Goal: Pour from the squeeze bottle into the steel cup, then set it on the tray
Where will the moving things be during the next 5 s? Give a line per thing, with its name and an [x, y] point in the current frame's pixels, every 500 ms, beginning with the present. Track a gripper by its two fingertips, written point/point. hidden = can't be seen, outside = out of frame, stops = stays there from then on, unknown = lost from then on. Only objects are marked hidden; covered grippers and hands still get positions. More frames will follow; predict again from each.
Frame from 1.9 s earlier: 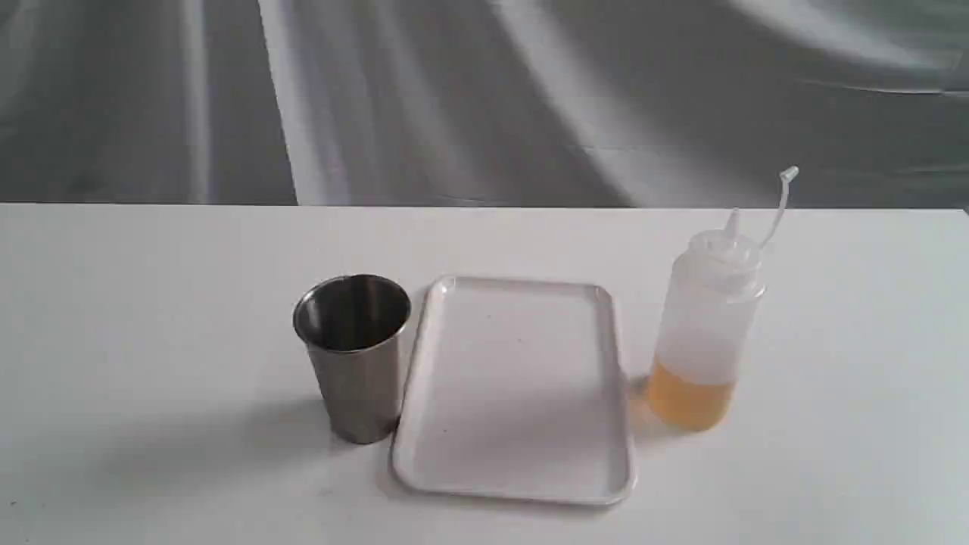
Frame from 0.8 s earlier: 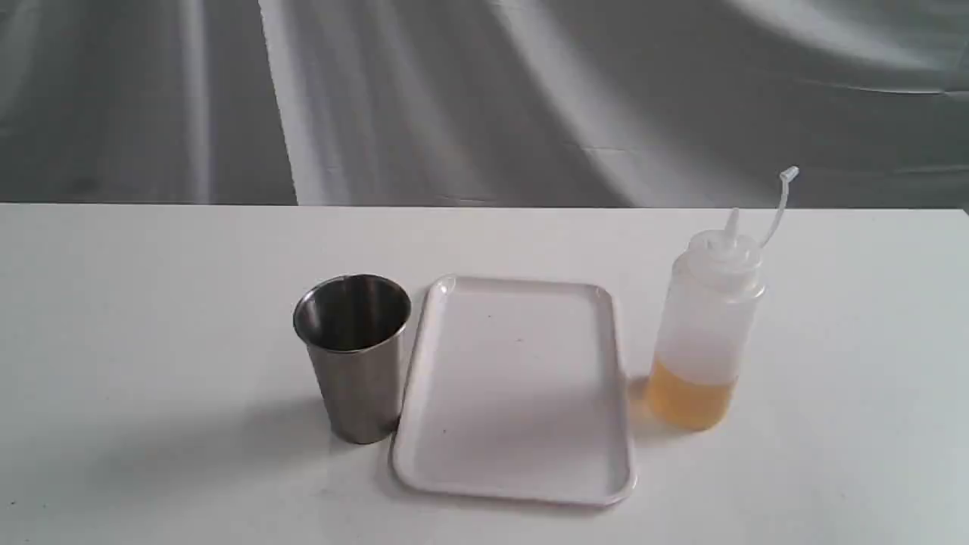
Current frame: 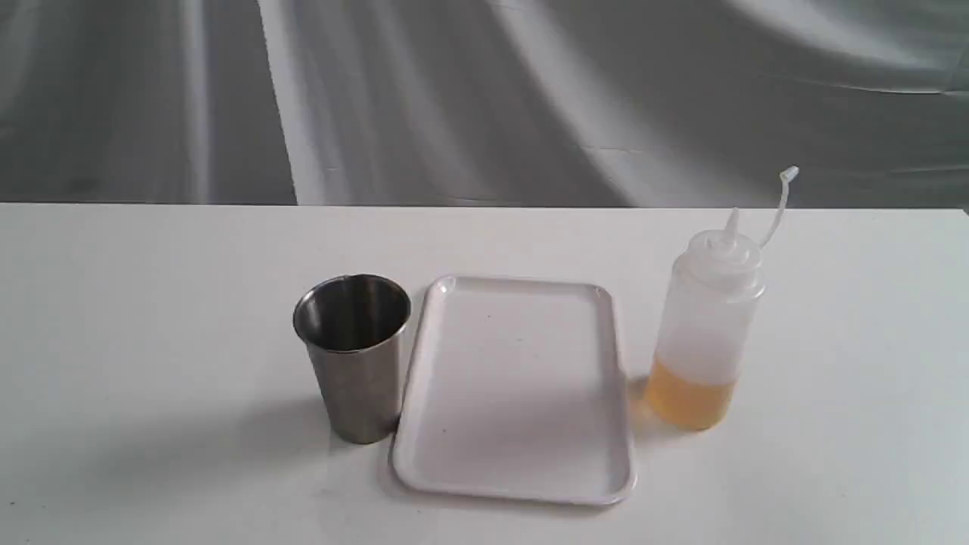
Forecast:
robot's right gripper: outside outside outside outside [815, 41]/[936, 6] [754, 127]/[879, 75] [720, 165]/[837, 110] [726, 244]/[840, 190] [716, 308]/[826, 250] [706, 355]/[808, 300] [693, 380]/[791, 333]

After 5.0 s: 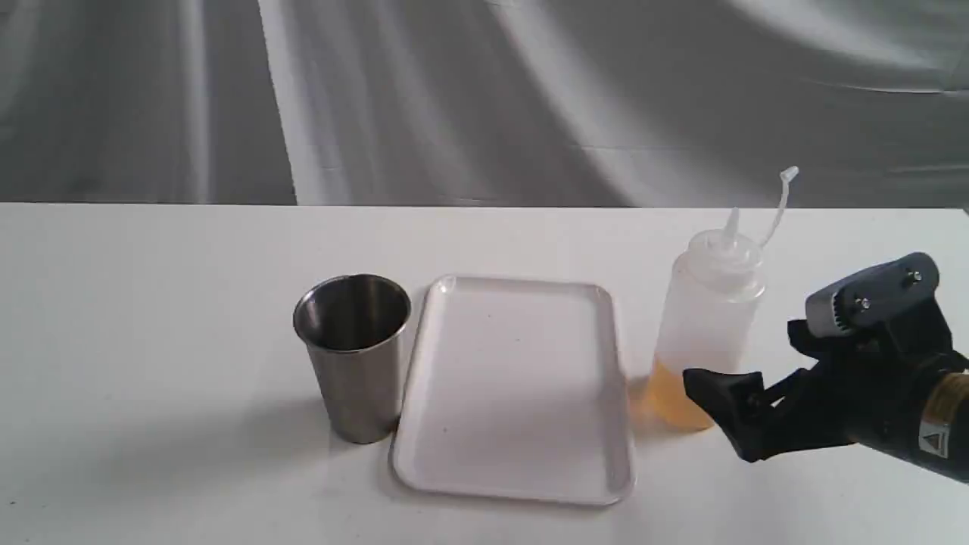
translucent squeeze bottle with amber liquid: [706, 327] [706, 327] [706, 327] [706, 327] [706, 327] [705, 326] [703, 323] [707, 318] [712, 313] [786, 182] [843, 38]
robot's right gripper: [693, 380]/[791, 333] [683, 394]/[778, 352] [679, 385]/[775, 350] [662, 361]/[753, 326] [646, 380]/[732, 340] [648, 369]/[736, 331] [629, 344]/[716, 306] [641, 340]/[713, 310] [652, 333]/[711, 309] [697, 215]/[768, 192] [769, 67]/[861, 49]

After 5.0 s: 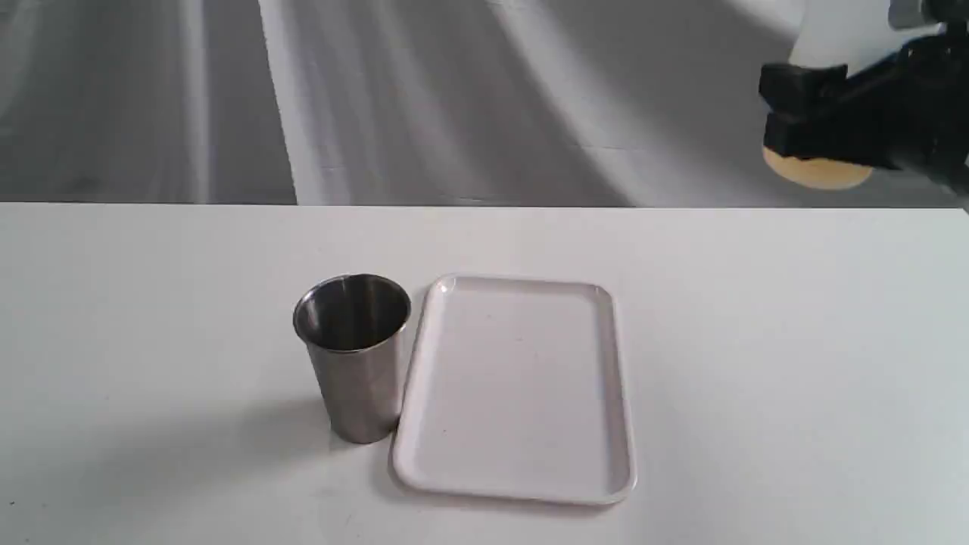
translucent squeeze bottle with amber liquid: [846, 41] [811, 3] [817, 8] [741, 36] [634, 100] [536, 154] [523, 175] [517, 197] [524, 230] [531, 225] [536, 223]
robot's right gripper: [769, 78]/[860, 61] outside [737, 3]/outside [670, 61]/[763, 11] [572, 190]/[642, 135] [521, 205]/[580, 144] [524, 227]/[565, 158] [519, 232]/[548, 156] [539, 282]/[559, 202] [549, 265]/[564, 184] [559, 260]/[575, 179]

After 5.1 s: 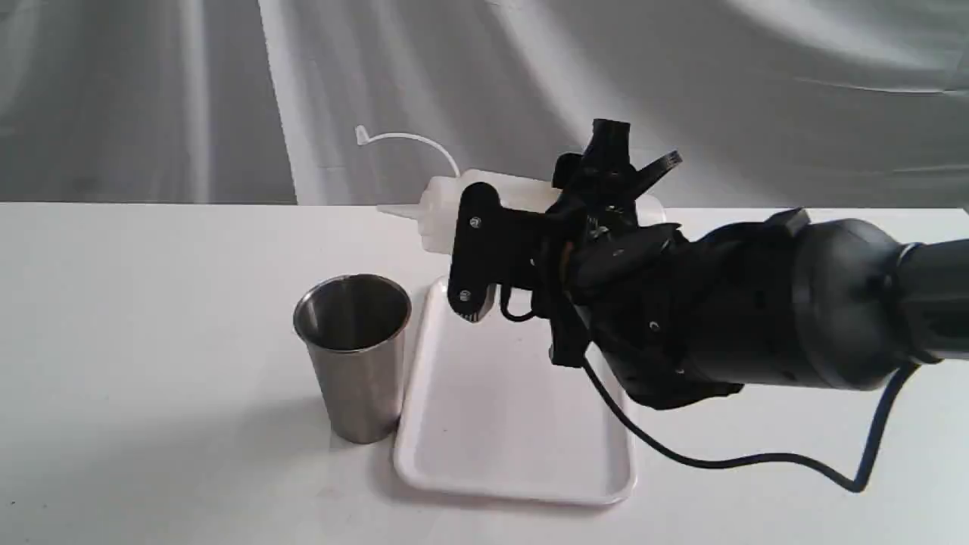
translucent squeeze bottle with amber liquid: [538, 223] [541, 226] [536, 232] [533, 201] [515, 213] [518, 210] [514, 201] [510, 194] [508, 193] [521, 186] [527, 175]
robot's right gripper: [559, 261]/[574, 180] [562, 260]/[574, 179] [562, 260]/[559, 177] [569, 225]/[562, 145] [551, 235]/[527, 158] [556, 232]/[526, 157] [551, 203]/[518, 129] [550, 205]/[510, 135] [548, 206]/[513, 133] [549, 221]/[542, 141] [558, 219]/[595, 141]

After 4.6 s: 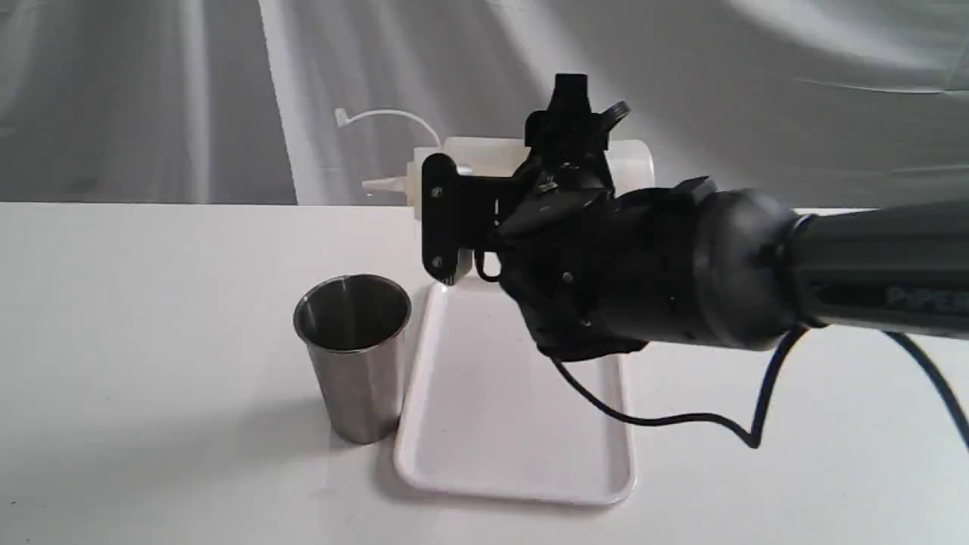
translucent squeeze bottle with amber liquid: [530, 182] [526, 173] [522, 164] [525, 163] [553, 189] [572, 194] [565, 232] [527, 286] [507, 301] [504, 315] [506, 316]
robot's right gripper: [555, 217]/[557, 135] [544, 225]/[588, 151] [492, 232]/[552, 175] [475, 214]/[532, 155] [496, 243]/[557, 193] [508, 231]/[575, 201] [500, 267]/[564, 250] [472, 331]/[528, 294] [456, 330]/[509, 290] [458, 349]/[510, 311] [457, 347]/[509, 310]

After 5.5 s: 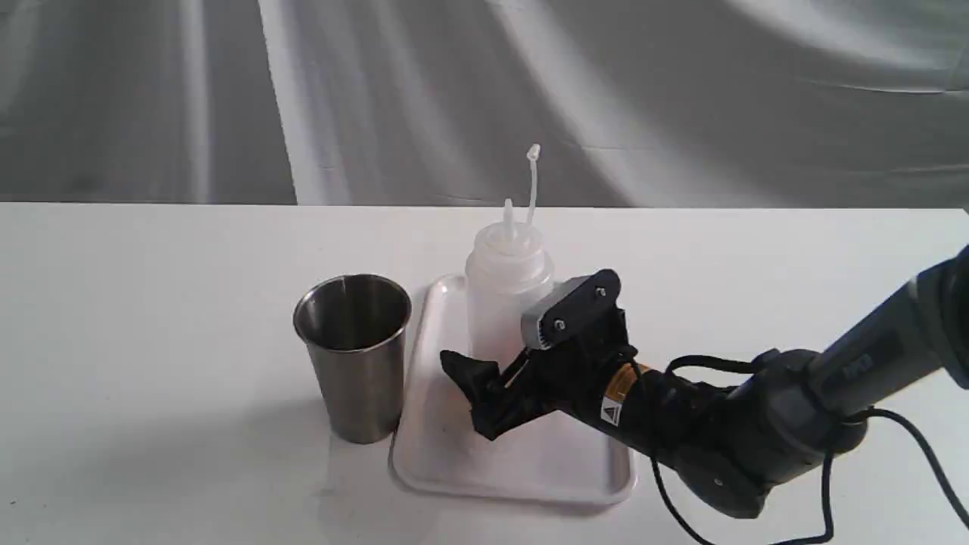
robot's right gripper: [450, 358]/[517, 309] [443, 363]/[523, 305] [453, 373]/[536, 314] [488, 401]/[577, 339] [548, 368]/[654, 311] [610, 360]/[729, 297] [699, 443]/[781, 366] [792, 499]/[792, 499] [824, 476]/[824, 476] [883, 473]/[883, 473] outside

